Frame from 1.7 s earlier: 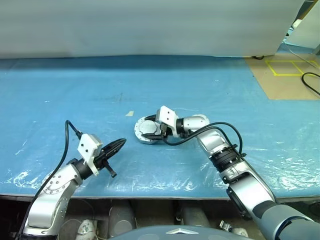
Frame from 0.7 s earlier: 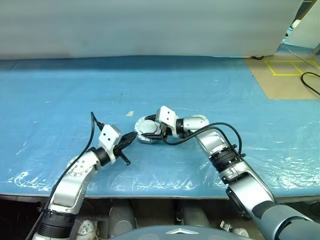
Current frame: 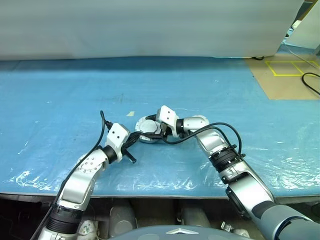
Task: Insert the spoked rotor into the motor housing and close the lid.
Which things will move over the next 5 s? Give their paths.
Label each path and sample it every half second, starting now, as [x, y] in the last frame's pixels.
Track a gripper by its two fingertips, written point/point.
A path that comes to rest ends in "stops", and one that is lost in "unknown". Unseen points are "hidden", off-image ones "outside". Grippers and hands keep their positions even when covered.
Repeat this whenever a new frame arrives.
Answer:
round silver motor housing: [149, 130] [149, 130] [150, 130] [150, 130] [145, 131] [135, 133] [128, 135] [122, 128] [121, 97] [118, 101] [117, 101]
left gripper: [142, 131]/[142, 133] [142, 131]/[143, 132] [142, 130]/[143, 132] [143, 130]/[144, 132] [143, 133]/[144, 134] [144, 137]/[145, 138] [144, 140]/[145, 142] [134, 130]/[135, 131] [125, 113]/[126, 114] [126, 112]/[127, 113] [110, 124]/[110, 125]
right gripper: [142, 134]/[146, 118] [142, 128]/[148, 112] [151, 124]/[160, 112] [155, 131]/[163, 122] [152, 136]/[160, 130] [148, 136]/[154, 135] [145, 135]/[149, 137] [145, 131]/[149, 133] [145, 130]/[148, 133] [142, 106]/[146, 108] [115, 101]/[121, 95]

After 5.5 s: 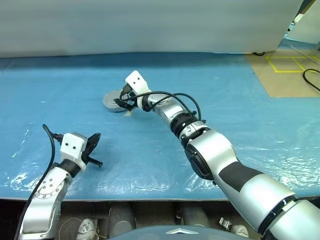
round silver motor housing: [116, 101] [116, 101] [119, 100] [122, 99] [123, 99] [123, 99] [124, 99] [127, 100] [138, 113] [149, 130] [157, 141]
left gripper: [99, 133]/[101, 134] [98, 128]/[99, 130] [101, 86]/[103, 87] [122, 86]/[123, 88] [118, 88]/[131, 93] [119, 89]/[134, 94] [120, 89]/[133, 93] [123, 90]/[136, 95] [137, 101]/[147, 111] [152, 116]/[160, 134] [157, 125]/[165, 146]
right gripper: [114, 100]/[121, 91] [117, 97]/[122, 89] [134, 96]/[147, 83] [163, 120]/[175, 107] [162, 118]/[175, 106] [163, 116]/[177, 105] [164, 114]/[177, 102] [164, 111]/[178, 99] [166, 107]/[180, 96] [167, 105]/[181, 93] [164, 109]/[177, 95]

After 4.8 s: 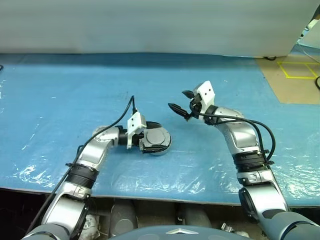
round silver motor housing: [157, 141] [155, 141] [154, 140] [152, 138] [152, 135] [152, 134] [152, 134] [152, 134] [154, 134] stops
left gripper: [162, 125]/[167, 147] [147, 130]/[157, 149] [130, 136]/[143, 154] [128, 137]/[142, 154] [127, 136]/[142, 153] [126, 136]/[141, 152] [126, 136]/[141, 152] [126, 136]/[141, 152] [125, 136]/[140, 152] [125, 136]/[139, 152] [129, 131]/[142, 146]
right gripper: [168, 104]/[182, 91] [156, 121]/[165, 104] [142, 141]/[146, 119] [143, 143]/[145, 129] [144, 138]/[145, 130] [142, 137]/[145, 124] [142, 139]/[146, 122] [142, 139]/[147, 121] [145, 137]/[149, 121] stops

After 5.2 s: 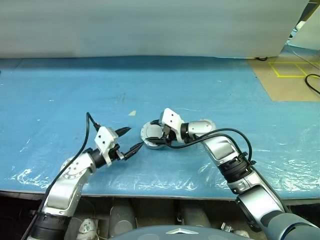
round silver motor housing: [155, 135] [155, 135] [156, 135] [156, 135] [157, 136] [157, 136] [158, 136] [158, 136] [157, 136] [155, 131] [153, 116]
left gripper: [131, 128]/[144, 142] [143, 128]/[145, 130] [145, 131]/[146, 133] [146, 133]/[147, 135] [147, 134]/[148, 136] [147, 135]/[148, 136] [148, 135]/[149, 136] [148, 135]/[149, 137] [148, 136]/[149, 137] [143, 133]/[144, 135] [128, 122]/[127, 125]
right gripper: [146, 139]/[150, 123] [146, 139]/[150, 123] [146, 139]/[151, 122] [147, 140]/[153, 121] [150, 135]/[157, 118] [156, 129]/[163, 121] [160, 134]/[166, 136] [157, 136]/[165, 143] [159, 135]/[166, 143] [161, 135]/[165, 139] [159, 121]/[162, 126]

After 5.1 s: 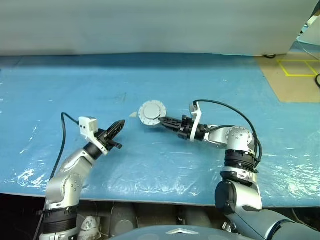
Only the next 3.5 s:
round silver motor housing: [153, 113] [145, 93] [141, 96] [136, 104] [130, 101] [115, 91] [93, 102] [89, 109]
left gripper: [125, 120]/[124, 122] [138, 105]/[138, 109] [140, 104]/[139, 109] [141, 99]/[139, 106] [132, 93]/[131, 99] [114, 82]/[113, 89] [90, 92]/[92, 99] [86, 99]/[87, 106]
right gripper: [158, 119]/[162, 124] [151, 101]/[154, 106] [148, 104]/[151, 109] [144, 111]/[148, 116] [146, 106]/[149, 112] [150, 88]/[150, 95] [151, 84]/[151, 92] [150, 83]/[150, 91]

